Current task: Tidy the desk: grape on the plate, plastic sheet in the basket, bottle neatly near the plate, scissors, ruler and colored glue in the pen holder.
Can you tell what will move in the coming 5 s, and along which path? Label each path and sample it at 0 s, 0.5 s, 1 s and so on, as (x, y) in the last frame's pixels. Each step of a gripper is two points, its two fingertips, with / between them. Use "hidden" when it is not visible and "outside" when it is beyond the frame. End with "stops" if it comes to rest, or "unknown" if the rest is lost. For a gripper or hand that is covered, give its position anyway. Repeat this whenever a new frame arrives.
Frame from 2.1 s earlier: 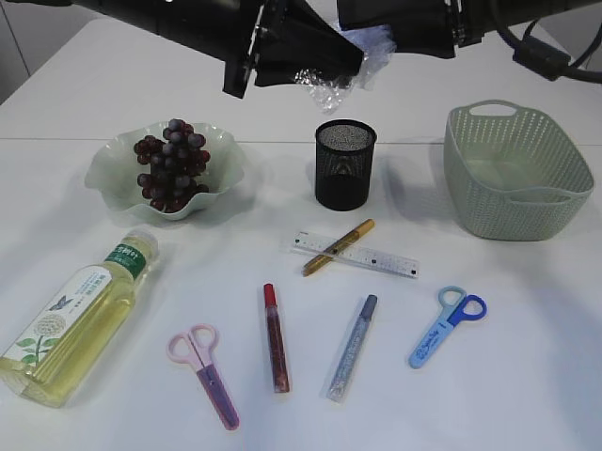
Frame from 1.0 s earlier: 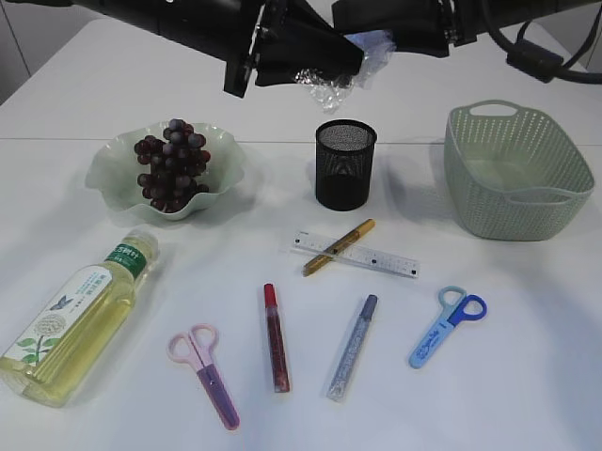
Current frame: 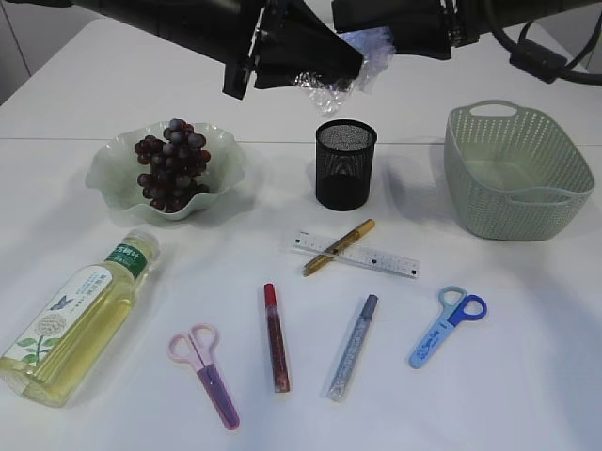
crumpled clear plastic sheet: (346, 70) (346, 70) (346, 70) (347, 71) (348, 71) (352, 70) (356, 72) (360, 75) (360, 80) (365, 91) (395, 101)
robot's left gripper: (351, 74)/(355, 67) (351, 75)/(354, 69) (351, 74)/(355, 68) (351, 75)/(355, 69) (351, 76)/(355, 70) (352, 74)/(356, 68) (351, 74)/(359, 61) (349, 77)/(362, 55) (346, 81)/(366, 49) (298, 104)/(318, 81) (268, 141)/(291, 127)
robot's right gripper: (332, 19)/(351, 42) (340, 17)/(359, 40) (343, 22)/(362, 42) (347, 23)/(362, 38) (351, 26)/(360, 35) (356, 29)/(358, 30) (358, 33)/(360, 34) (359, 35)/(360, 36) (359, 37)/(361, 38) (362, 45)/(364, 46) (392, 61)/(394, 61)

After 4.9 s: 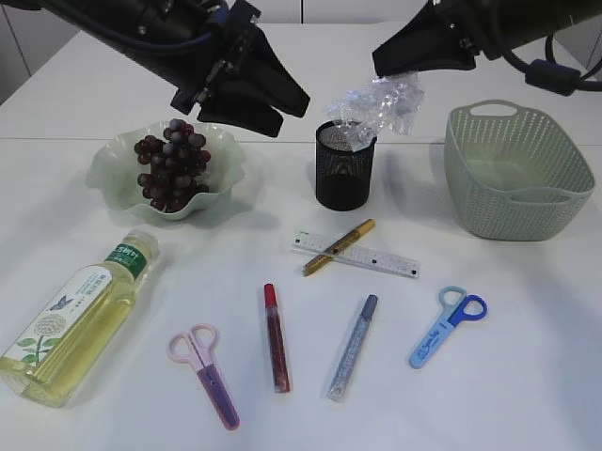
crumpled clear plastic sheet: (376, 107) (455, 82) (563, 73) (554, 112) (539, 109) (544, 120) (531, 195) (530, 202) stops
robot's left gripper: (282, 127)/(303, 109) (213, 174)/(239, 170) (185, 167)/(212, 167) (136, 122)/(169, 124) (134, 122)/(167, 124) (134, 122)/(167, 124) (134, 122)/(167, 124) (134, 122)/(167, 124) (134, 122)/(167, 124) (124, 93)/(158, 94) (109, 50)/(147, 50)
robot's right gripper: (379, 66)/(381, 66) (452, 40)/(455, 40) (566, 38)/(569, 37) (557, 77)/(560, 77) (542, 75)/(545, 75) (545, 83)/(554, 82) (524, 99)/(560, 97) (526, 125)/(563, 125) (524, 109)/(562, 112) (485, 40)/(520, 49) outside

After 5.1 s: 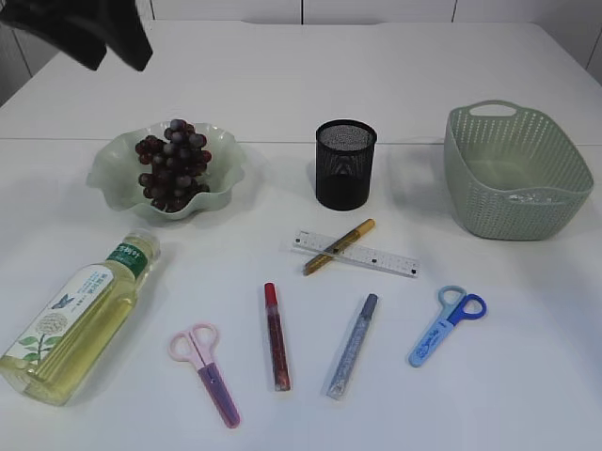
bottle of yellow tea: (77, 321) (77, 321) (77, 321) (77, 321) (77, 321) (77, 321) (78, 322) (80, 319) (57, 290) (48, 261) (58, 223)
robot's left gripper: (97, 65)/(136, 65) (36, 172)/(82, 182) (53, 222)/(94, 236) (44, 238)/(102, 253) (64, 267)/(117, 281) (72, 295)/(123, 306) (85, 305)/(128, 314) (88, 304)/(125, 311) (57, 275)/(98, 279) (43, 239)/(85, 239) (49, 211)/(90, 211)

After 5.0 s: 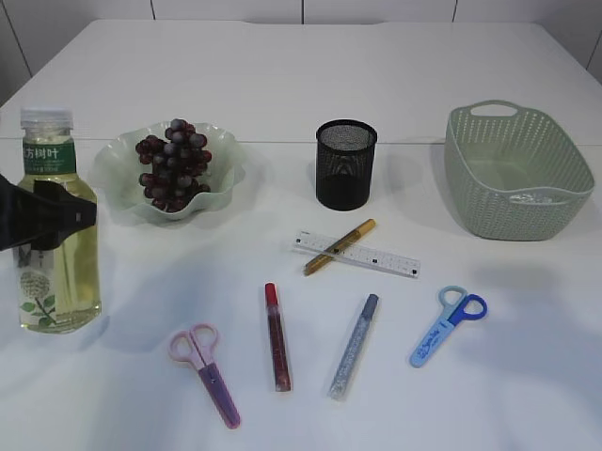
bottle of yellow tea: (57, 226) (63, 187) (77, 120) (88, 161) (108, 189) (122, 199) (123, 201) (124, 200) (121, 201) (115, 203) (114, 204)
robot's left gripper: (49, 214)/(90, 215) (53, 176)/(93, 176) (67, 114)/(106, 116) (68, 146)/(106, 148) (110, 172)/(145, 175) (116, 183)/(150, 186) (120, 190)/(154, 193) (117, 190)/(155, 193) (115, 189)/(156, 193) (106, 195)/(149, 197) (98, 195)/(142, 196)

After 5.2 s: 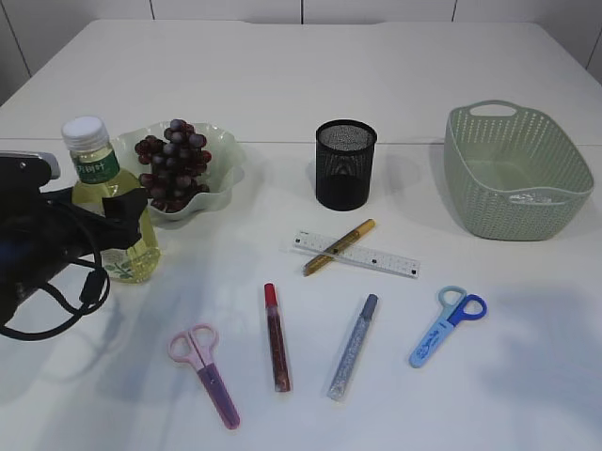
robot's left gripper: (101, 195)/(148, 197) (92, 171)/(143, 173) (68, 115)/(121, 116) (50, 101)/(105, 104) outside/(11, 93) outside outside outside outside stops
robot's right gripper: outside outside outside outside outside outside (566, 235)/(598, 228) (533, 249)/(574, 260) (496, 225)/(537, 245) (471, 266)/(515, 286) (446, 299)/(486, 318)

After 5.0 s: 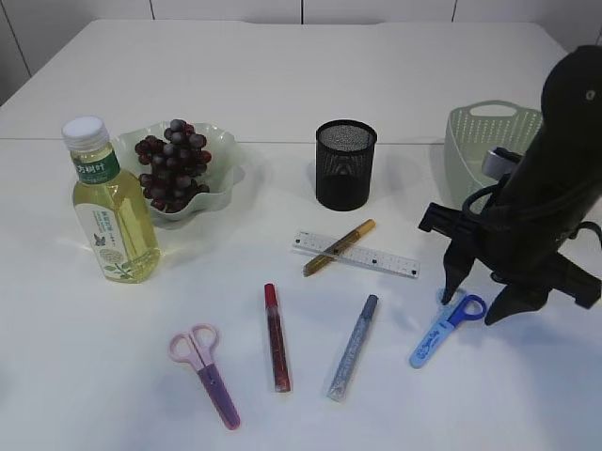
robot's right gripper: (447, 300)/(488, 320) (433, 298)/(474, 319) (434, 304)/(473, 325) (434, 319)/(471, 337) (426, 322)/(462, 341) (428, 321)/(463, 340) (429, 327)/(464, 346) (429, 327)/(464, 346) (432, 327)/(467, 346) stops

